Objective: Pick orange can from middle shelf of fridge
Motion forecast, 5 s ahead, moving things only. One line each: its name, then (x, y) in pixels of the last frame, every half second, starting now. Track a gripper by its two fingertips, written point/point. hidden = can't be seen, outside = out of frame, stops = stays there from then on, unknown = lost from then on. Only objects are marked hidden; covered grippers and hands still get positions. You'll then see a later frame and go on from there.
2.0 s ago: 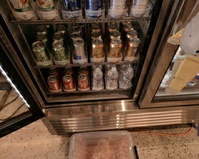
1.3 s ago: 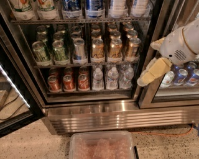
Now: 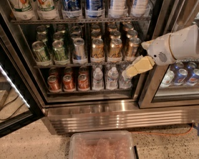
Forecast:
robot gripper with yellow fingers: (123, 76)/(142, 44) (119, 74)/(138, 46) (112, 71)/(132, 49) (111, 67)/(132, 48) (110, 64)/(131, 47) (110, 61)/(130, 46) (110, 62)/(130, 46) (109, 63)/(129, 47) (107, 64)/(127, 48) (106, 62)/(125, 47) (105, 59)/(125, 45)

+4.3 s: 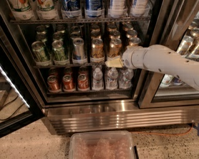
orange can: (115, 50) (115, 50) (115, 50) (115, 50) (115, 49) (114, 49) (114, 49) (119, 44) (125, 35) (126, 36) (127, 38)
orange can: (114, 41) (114, 41) (114, 41) (114, 41) (114, 41) (113, 41) (112, 41) (112, 42) (113, 46) (113, 48) (114, 49)
robot gripper with yellow fingers: (106, 63)/(126, 48) (105, 60)/(125, 45) (105, 56)/(124, 43) (104, 52)/(123, 41) (105, 50)/(120, 43) (105, 50)/(118, 43) (105, 50)/(118, 43) (109, 44)/(123, 36) (115, 34)/(131, 26) (116, 35)/(132, 25) (117, 37)/(133, 26)

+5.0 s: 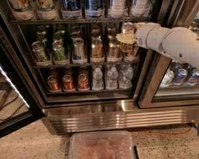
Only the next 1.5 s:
orange can: (127, 38) (129, 44) (132, 51) (128, 53)
robot gripper with yellow fingers: (117, 37)/(133, 26) (119, 42)/(135, 31) (121, 47)/(137, 38) (118, 49)/(134, 40)

